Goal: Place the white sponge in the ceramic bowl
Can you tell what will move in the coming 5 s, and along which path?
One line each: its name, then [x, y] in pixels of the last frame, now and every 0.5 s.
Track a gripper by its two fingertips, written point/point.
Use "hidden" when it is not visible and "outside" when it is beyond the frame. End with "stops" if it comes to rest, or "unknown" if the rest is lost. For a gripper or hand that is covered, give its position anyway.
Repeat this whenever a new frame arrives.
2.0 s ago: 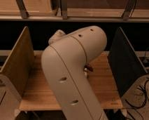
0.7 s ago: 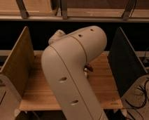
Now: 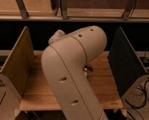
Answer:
robot's right gripper: [72, 64]/[65, 54] [69, 67]/[61, 57] [72, 66]/[64, 55] [73, 76]/[66, 63] [74, 77]/[66, 65] [78, 85]/[73, 72] [77, 90]/[72, 76] [74, 91]/[68, 78] [73, 92]/[67, 80] stops

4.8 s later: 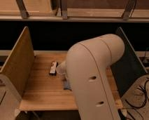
blue-grey sponge: [71, 86] [70, 86] [69, 86] [69, 85] [70, 78] [74, 71] [78, 65] [80, 61] [78, 59] [77, 58] [77, 58]
robot's right gripper: [73, 92]/[67, 80] [73, 92]/[68, 82] [71, 88]/[69, 85] [71, 84]/[70, 83] [75, 77]/[74, 75] [82, 67]/[81, 65] [83, 65]/[82, 63] [84, 59]/[84, 57] [83, 57]/[82, 55] [79, 60]/[77, 57] [80, 63]/[76, 54]

